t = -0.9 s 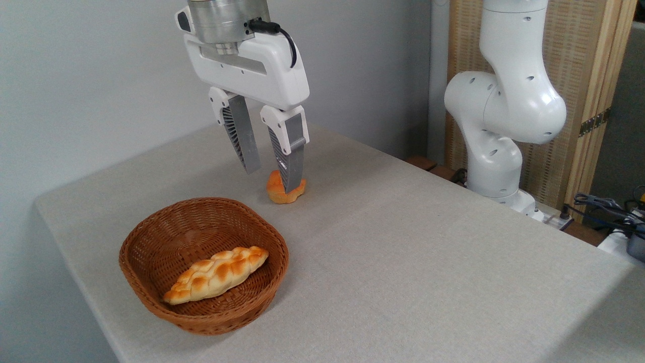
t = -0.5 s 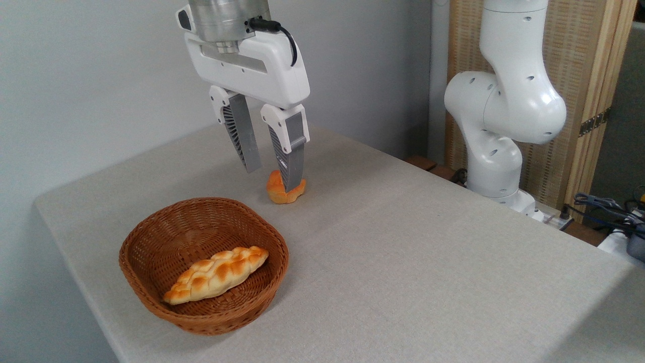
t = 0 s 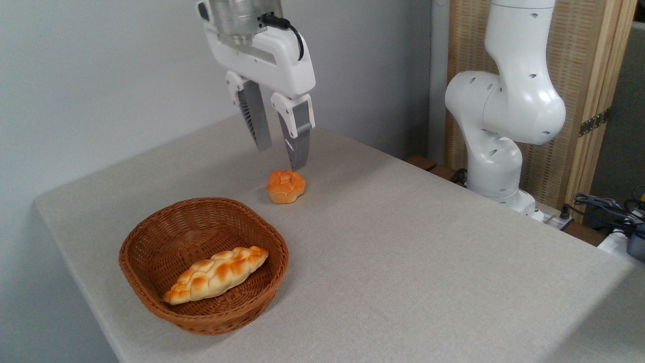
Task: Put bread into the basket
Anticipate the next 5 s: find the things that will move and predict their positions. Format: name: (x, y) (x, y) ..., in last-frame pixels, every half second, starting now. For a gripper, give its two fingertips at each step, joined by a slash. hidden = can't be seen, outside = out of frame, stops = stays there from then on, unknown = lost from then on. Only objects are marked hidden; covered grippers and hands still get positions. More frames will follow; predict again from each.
round bread roll: (286, 187) (286, 187) (286, 187) (286, 186) (285, 185) (284, 184) (286, 168) (240, 169) (192, 200) (188, 241) (189, 248)
robot gripper: (264, 149)/(298, 168) (265, 145)/(277, 163) (279, 165)/(289, 184) (283, 174)/(290, 190) (284, 180)/(288, 191) (283, 183)/(286, 190) (285, 167)/(288, 174) (242, 167)/(244, 174) (196, 198)/(197, 207) (188, 212)/(191, 231) (183, 190)/(194, 217)

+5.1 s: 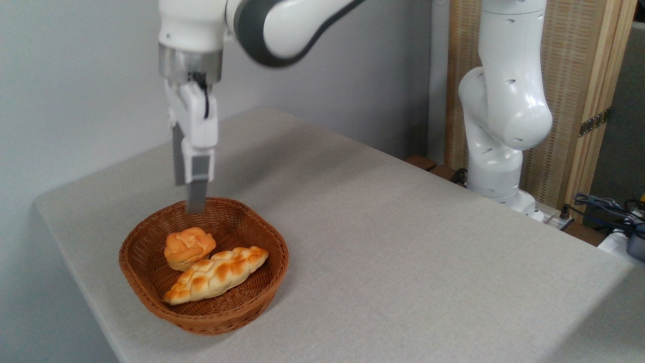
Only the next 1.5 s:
robot gripper: (181, 185)/(195, 213) (235, 157)/(262, 182) (249, 151)/(281, 175) (252, 154)/(284, 177)

